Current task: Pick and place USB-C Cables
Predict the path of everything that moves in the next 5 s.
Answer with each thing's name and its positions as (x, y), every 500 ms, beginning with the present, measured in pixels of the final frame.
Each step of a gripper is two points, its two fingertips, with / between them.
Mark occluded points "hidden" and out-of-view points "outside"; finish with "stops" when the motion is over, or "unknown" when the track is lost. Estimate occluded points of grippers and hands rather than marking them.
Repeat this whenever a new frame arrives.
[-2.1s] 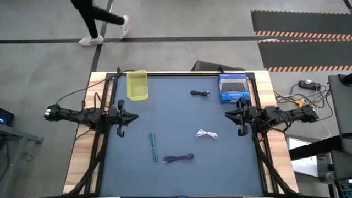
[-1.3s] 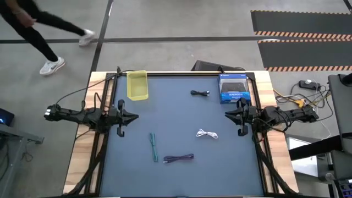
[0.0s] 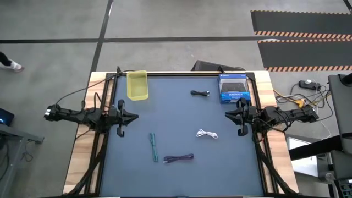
robot's left gripper: (139, 117)/(139, 117) (139, 117)/(139, 117) (139, 117)/(139, 117) (139, 117)/(139, 117) (139, 117)/(139, 117) (139, 118)/(139, 118) (139, 118)/(139, 118) (138, 115)/(138, 115) (135, 112)/(135, 112) (135, 111)/(135, 111) (135, 109)/(135, 109)
robot's right gripper: (223, 117)/(223, 116) (223, 117)/(223, 116) (223, 117)/(223, 116) (223, 117)/(223, 116) (223, 117)/(223, 116) (223, 117)/(223, 116) (223, 117)/(223, 116) (224, 114)/(224, 114) (221, 114)/(221, 113) (213, 116)/(213, 115) (207, 123)/(207, 122)

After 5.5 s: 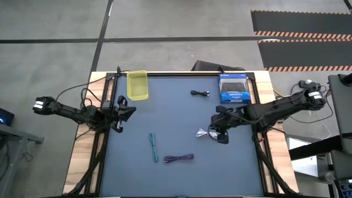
white coiled cable: (207, 134) (207, 134) (207, 134) (207, 134) (205, 133) (198, 132) (187, 129) (188, 126) (188, 123) (185, 122) (185, 122)
robot's left gripper: (138, 109)/(138, 109) (137, 107)/(137, 107) (138, 104)/(138, 104) (139, 104)/(139, 104) (140, 105)/(140, 105) (141, 104)/(141, 104) (154, 107)/(154, 107) (164, 112)/(164, 112) (169, 116)/(169, 116) (172, 118)/(172, 119) (178, 117)/(179, 123)
robot's right gripper: (210, 129)/(210, 128) (210, 131)/(210, 127) (209, 134)/(209, 127) (209, 136)/(210, 131) (209, 134)/(209, 134) (200, 131)/(200, 131) (186, 129)/(186, 129) (186, 125)/(186, 125) (185, 124)/(185, 124) (182, 123)/(182, 123) (182, 123)/(182, 123)

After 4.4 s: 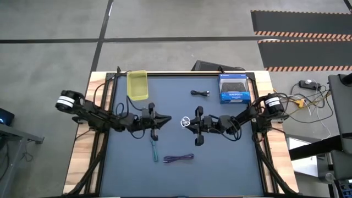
white coiled cable: (185, 122) (185, 122) (185, 122) (185, 122) (185, 122) (184, 121) (176, 116) (157, 106) (144, 93) (138, 83) (136, 78)
robot's left gripper: (171, 118)/(171, 118) (176, 117)/(177, 123) (181, 117)/(182, 125) (186, 119)/(187, 126) (189, 121)/(189, 124) (189, 123)/(189, 124) (182, 115)/(182, 116) (162, 101)/(163, 102) (146, 86)/(147, 87) (140, 78)/(141, 78) (137, 75)/(138, 75)
robot's right gripper: (182, 123)/(182, 123) (182, 123)/(182, 123) (182, 123)/(182, 123) (182, 123)/(182, 123) (182, 124)/(182, 123) (182, 126)/(182, 120) (186, 126)/(186, 119) (199, 123)/(199, 118) (205, 121)/(205, 118) stops

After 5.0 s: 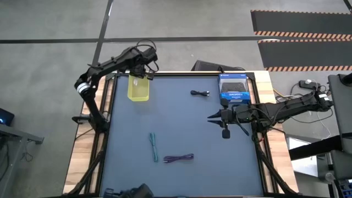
white coiled cable: (136, 78) (138, 80) (137, 83) (137, 85) (138, 85) (137, 89) (138, 89) (139, 89) stops
robot's left gripper: (137, 75)/(138, 75) (139, 79)/(139, 79) (136, 83)/(137, 83) (136, 86)/(137, 86) (139, 85)/(139, 85) (138, 88)/(138, 89) (138, 88)/(139, 88) (138, 88)/(139, 88) (137, 88)/(140, 89) (136, 84)/(140, 85) (146, 89)/(150, 90)

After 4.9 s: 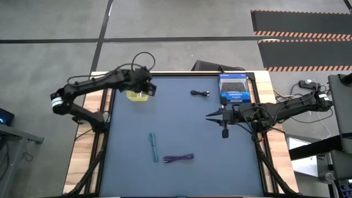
teal coiled cable: (153, 147) (153, 147) (153, 147) (153, 147) (153, 147) (153, 147) (153, 147) (152, 147) (164, 143) (175, 139) (184, 135)
robot's left gripper: (143, 86)/(147, 88) (162, 107)/(166, 109) (165, 137)/(168, 139) (155, 147)/(159, 148) (152, 145)/(157, 146) (152, 145)/(156, 146) (151, 145)/(155, 146) (153, 145)/(154, 145) (161, 138)/(161, 138) (181, 137)/(181, 138) (185, 134)/(185, 135)
robot's right gripper: (206, 119)/(206, 117) (205, 117)/(205, 115) (205, 116)/(205, 114) (205, 116)/(205, 114) (205, 116)/(205, 115) (205, 116)/(205, 115) (205, 116)/(205, 115) (205, 117)/(205, 115) (205, 117)/(205, 115) (201, 120)/(201, 118) (195, 128)/(194, 121)

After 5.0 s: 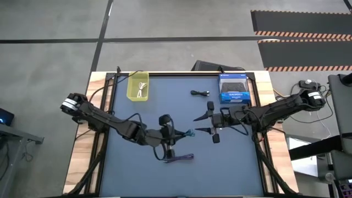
teal coiled cable: (184, 135) (182, 125) (180, 107) (168, 88) (151, 83) (140, 84) (137, 86) (133, 84) (135, 84) stops
robot's left gripper: (185, 134)/(185, 135) (182, 123)/(182, 124) (181, 104)/(182, 105) (170, 84)/(171, 85) (149, 75)/(150, 75) (141, 80)/(142, 81) (138, 82)/(138, 82) (133, 83)/(133, 83) (136, 81)/(137, 81) stops
robot's right gripper: (195, 128)/(194, 121) (195, 127)/(193, 120) (199, 121)/(198, 114) (205, 119)/(205, 112) (206, 120)/(206, 113) (206, 120)/(206, 113) (206, 117)/(206, 110) stops

